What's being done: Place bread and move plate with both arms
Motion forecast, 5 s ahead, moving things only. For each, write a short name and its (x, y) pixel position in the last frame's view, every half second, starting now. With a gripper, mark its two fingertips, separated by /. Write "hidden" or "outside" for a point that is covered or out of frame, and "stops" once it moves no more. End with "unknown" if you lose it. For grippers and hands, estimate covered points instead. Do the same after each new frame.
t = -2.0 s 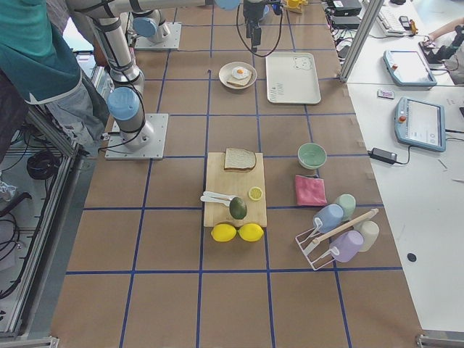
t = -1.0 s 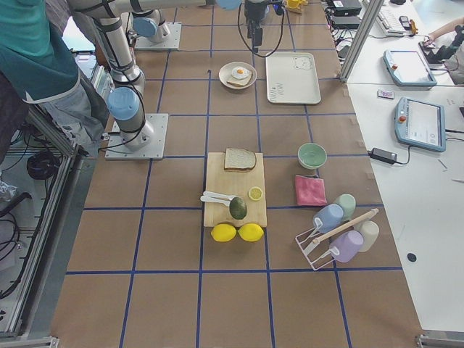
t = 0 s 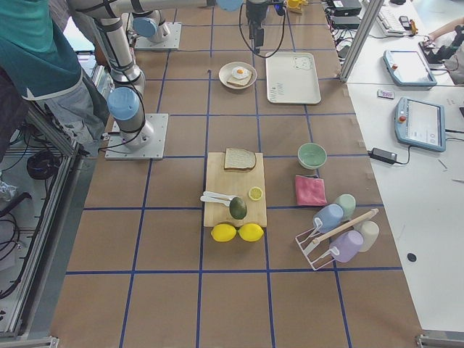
robot's left gripper: outside outside outside outside outside/(245, 4) outside outside stops
robot's right gripper: (252, 40)/(257, 54) (252, 41)/(256, 55) (251, 50)/(254, 64) (243, 94)/(245, 105) (239, 128)/(238, 140) (240, 136)/(239, 148) (238, 143)/(238, 152) (237, 147)/(236, 156) (236, 150)/(235, 157) (235, 153)/(235, 155) (236, 152)/(236, 153)

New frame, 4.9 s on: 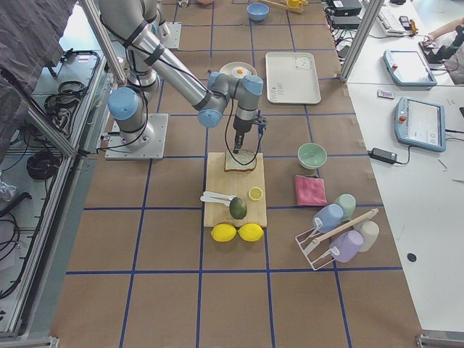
plain bread slice: (240, 160) (243, 151) (247, 114) (249, 81) (244, 65) (244, 65) (244, 69) (244, 71) stops
robot's left gripper: outside outside outside outside outside outside outside outside outside (236, 18)/(239, 25) (229, 48)/(231, 53)
robot's right gripper: (236, 152)/(236, 154) (241, 140)/(241, 141) (246, 103)/(246, 103) (243, 67)/(243, 67) (239, 53)/(239, 54) (238, 57)/(238, 57) (238, 60)/(238, 60) (238, 62)/(238, 63) (247, 53)/(244, 62) (256, 42)/(255, 55) (258, 34)/(263, 47)

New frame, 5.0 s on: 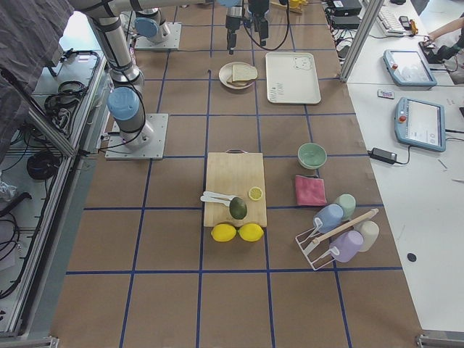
plain bread slice: (244, 73) (244, 73) (244, 73) (247, 69) (257, 62) (278, 55) (288, 60) (295, 63) (295, 67) stops
round cream plate: (238, 75) (238, 75) (238, 75) (241, 72) (251, 66) (271, 61) (283, 65) (291, 68) (291, 71) stops
bread slice with fried egg: (239, 76) (239, 76) (239, 76) (242, 72) (253, 67) (273, 61) (285, 65) (293, 68) (293, 72) stops
robot's left gripper: (229, 49)/(231, 53) (229, 60)/(231, 62) (231, 64)/(233, 66) (233, 65)/(233, 65) (241, 59)/(242, 59) (264, 52)/(264, 52) (280, 56)/(280, 56) (282, 62)/(282, 62) (279, 55)/(284, 57) (266, 30)/(272, 34) (242, 11)/(246, 17)
robot's right gripper: (258, 33)/(263, 47) (252, 40)/(257, 54) (253, 47)/(256, 61) stops

